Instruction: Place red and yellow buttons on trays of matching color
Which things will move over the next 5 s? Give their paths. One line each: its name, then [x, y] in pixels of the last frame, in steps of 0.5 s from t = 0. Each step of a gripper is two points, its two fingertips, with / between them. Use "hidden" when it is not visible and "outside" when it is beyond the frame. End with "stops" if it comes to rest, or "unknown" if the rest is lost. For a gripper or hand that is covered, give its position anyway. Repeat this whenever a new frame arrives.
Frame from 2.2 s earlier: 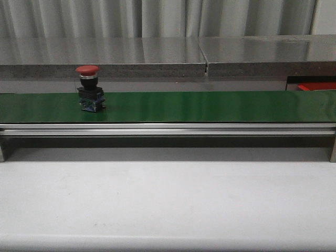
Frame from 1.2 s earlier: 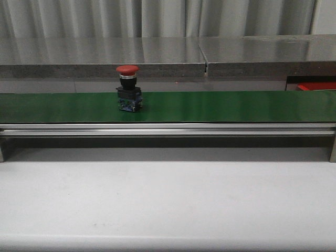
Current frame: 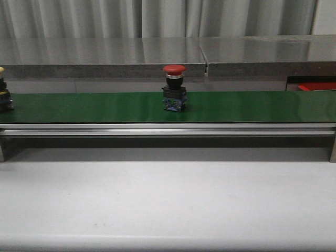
red push button: [175, 88] [194, 88] [214, 88] [233, 88] [253, 88] [273, 87] [293, 87] [319, 70] hidden hidden hidden
yellow push button: [1, 90] [15, 90] [34, 90] [53, 90] [72, 89] [91, 89] [110, 89] [129, 89] [148, 89] [168, 89] [188, 88]
robot's right gripper: outside outside outside outside outside outside [296, 75]/[328, 74] [311, 81]/[329, 80] outside outside outside

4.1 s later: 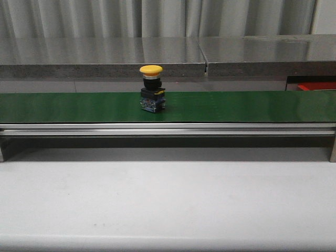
yellow push button: [152, 89] [172, 89] [192, 88] [212, 88] [229, 88] [250, 88] [273, 87] [295, 87] [317, 87] hidden hidden
robot's right gripper: outside outside outside outside outside outside outside outside [312, 78]/outside [326, 83]/outside outside

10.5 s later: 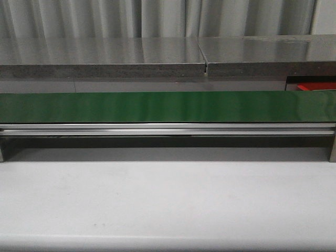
red push button: hidden hidden hidden hidden hidden hidden hidden hidden [1, 92] [13, 91] [28, 89]

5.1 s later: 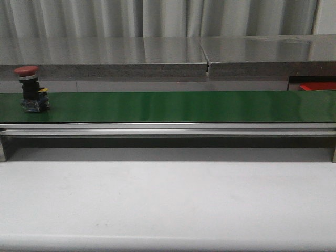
red push button: [32, 89] [47, 89] [65, 89] [83, 89] [101, 89] [119, 89] [138, 89] [156, 89] [174, 89] [192, 89] [210, 88]
yellow push button: hidden hidden hidden hidden hidden hidden hidden [2, 89] [15, 89] [32, 88] [48, 88]

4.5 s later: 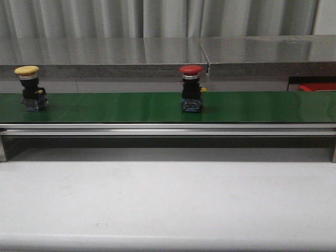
red push button: [192, 89] [210, 88] [228, 88] [246, 88] [265, 88] [285, 87] [307, 80] hidden hidden hidden hidden
yellow push button: [32, 88] [48, 88] [65, 88] [82, 88] [100, 88] [117, 88] [135, 88] [152, 87] [172, 87] [189, 87] [207, 87]
robot's right gripper: outside outside outside outside [316, 51]/outside [282, 74]/[313, 75] [300, 75]/[318, 75] outside outside outside [335, 86]/outside

